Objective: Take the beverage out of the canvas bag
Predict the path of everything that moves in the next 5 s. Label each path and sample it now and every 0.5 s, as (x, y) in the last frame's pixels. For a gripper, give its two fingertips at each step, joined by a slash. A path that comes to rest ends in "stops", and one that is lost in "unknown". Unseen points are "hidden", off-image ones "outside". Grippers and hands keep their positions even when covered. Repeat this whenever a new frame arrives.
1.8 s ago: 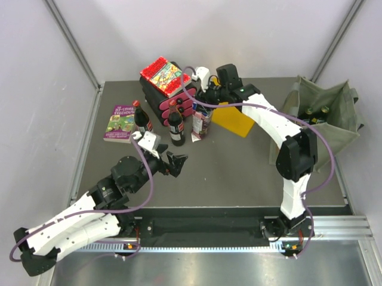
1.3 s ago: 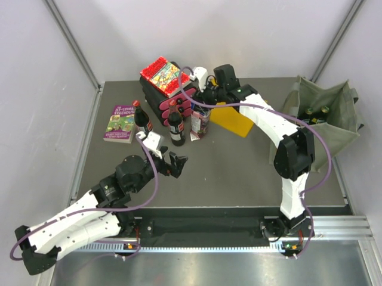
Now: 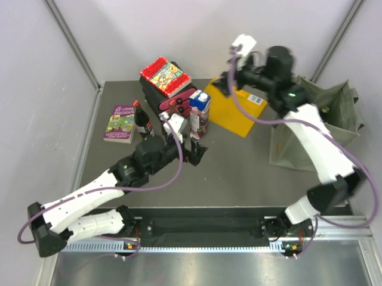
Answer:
robot's left gripper: (188, 136)/(207, 147) (242, 112)/(258, 116) (268, 117)/(282, 116) (281, 121)/(296, 120) (284, 127)/(300, 133) (283, 125)/(300, 132) (287, 117)/(304, 124) (297, 117)/(314, 124) (308, 127)/(309, 128) (305, 122)/(305, 122) (303, 123)/(303, 123)
robot's right gripper: (212, 82)/(228, 63) (311, 88)/(332, 82) (340, 120)/(347, 119) (330, 129)/(333, 128) (322, 141)/(324, 140) (319, 143)/(321, 142) (315, 143)/(318, 142) (313, 144)/(316, 142) (313, 141)/(317, 139) (319, 116)/(325, 115) (317, 108)/(324, 107)

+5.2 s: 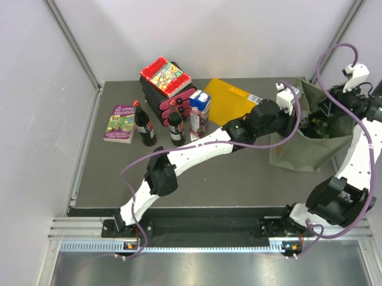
green glass bottle: (304, 121) (304, 121) (304, 121) (304, 121) (304, 121) (305, 119) (306, 117) (309, 112) (317, 103) (318, 104) (319, 100)
robot's left gripper: (300, 124)/(301, 125) (299, 126)/(299, 127) (295, 125)/(295, 126) (294, 124)/(294, 125) (294, 124)/(294, 124) (293, 124)/(293, 124) (292, 123)/(293, 124) (285, 117)/(296, 124) (274, 101)/(288, 111) (277, 99)/(291, 114) (297, 93)/(307, 113)
robot's right gripper: (319, 104)/(326, 102) (311, 109)/(317, 108) (306, 105)/(315, 104) (304, 108)/(313, 107) (302, 110)/(310, 109) (302, 110)/(308, 109) (302, 111)/(307, 110) (310, 94)/(316, 93) (327, 75)/(334, 73) (323, 81)/(329, 80) (325, 73)/(332, 72)

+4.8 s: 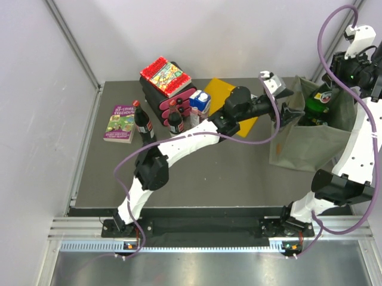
green glass bottle: (319, 102) (319, 98) (315, 101) (311, 105) (306, 108) (304, 110) (301, 111) (290, 106) (268, 108) (220, 131) (195, 144)
robot's left gripper: (293, 93)/(303, 112) (299, 89)/(311, 109) (306, 94)/(318, 115) (306, 95)/(319, 116) (306, 93)/(320, 115) (308, 95)/(321, 116) (304, 99)/(314, 116) (298, 92)/(309, 109) (268, 102)/(280, 118) (213, 129)/(225, 141) (192, 138)/(204, 148)
robot's right gripper: (324, 76)/(331, 75) (325, 72)/(331, 70) (322, 71)/(329, 69) (317, 79)/(324, 76) (311, 84)/(317, 81) (306, 86)/(312, 83) (301, 88)/(307, 84) (291, 83)/(312, 68) (291, 76)/(317, 58) (284, 88)/(307, 75) (279, 101)/(300, 89)

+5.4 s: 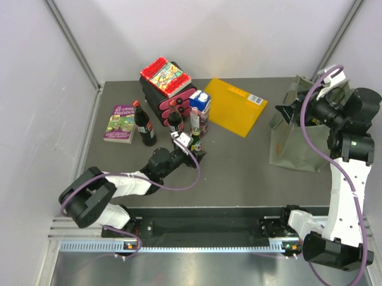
green glass bottle: (195, 146) (208, 140) (219, 135) (218, 137) (216, 140) (215, 142) stops
robot's left gripper: (194, 140)/(206, 150) (207, 139)/(218, 149) (219, 129)/(229, 139) (219, 131)/(228, 141) (216, 133)/(226, 143) (215, 124)/(228, 138) (208, 115)/(223, 131) (228, 88)/(245, 96) (262, 116)/(277, 116) (283, 123)/(297, 124) (292, 125)/(301, 127)
robot's right gripper: (276, 105)/(296, 93) (276, 107)/(295, 94) (275, 109)/(295, 96) (275, 109)/(295, 97) (275, 111)/(294, 99) (275, 114)/(295, 100) (290, 99)/(316, 89) (322, 91)/(344, 90) (315, 123)/(319, 122) (306, 139)/(309, 137) (304, 141)/(307, 139)

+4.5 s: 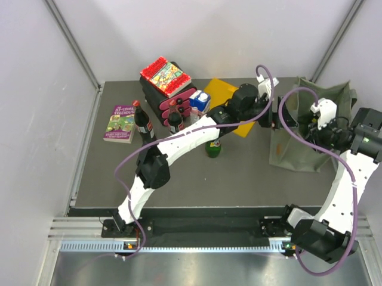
robot's left gripper: (284, 123)/(297, 125) (293, 126)/(301, 127) (298, 126)/(298, 126) (297, 133)/(297, 133) (291, 136)/(291, 136) (285, 126)/(288, 126) (279, 114)/(289, 116) (272, 98)/(284, 100) (264, 99)/(276, 104) (249, 102)/(262, 110) (231, 97)/(244, 104)
robot's right gripper: (306, 140)/(308, 138) (304, 140)/(308, 138) (318, 105)/(329, 103) (317, 113)/(328, 113) (315, 126)/(325, 124) (319, 116)/(331, 114) (321, 109)/(333, 108) (318, 120)/(323, 118) (314, 133)/(315, 133) (320, 115)/(326, 113) (318, 114)/(324, 112)

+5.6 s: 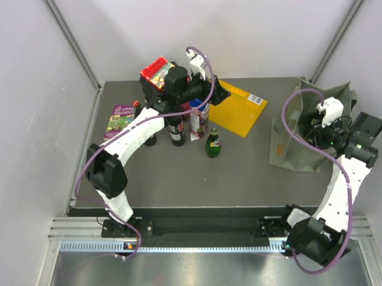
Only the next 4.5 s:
robot's left gripper: (217, 87)/(230, 93) (219, 85)/(231, 89) (234, 77)/(245, 76) (252, 90)/(263, 88) (237, 100)/(250, 101) (224, 99)/(237, 102) (219, 96)/(231, 98) (243, 82)/(253, 82) (281, 105)/(294, 108) (286, 122)/(301, 127)
robot's right gripper: (310, 134)/(316, 131) (302, 109)/(309, 105) (296, 129)/(303, 124) (316, 111)/(325, 108) (311, 110)/(325, 109) (316, 108)/(331, 107) (318, 118)/(333, 118) (319, 110)/(336, 108) (317, 109)/(335, 108) (315, 121)/(333, 119)

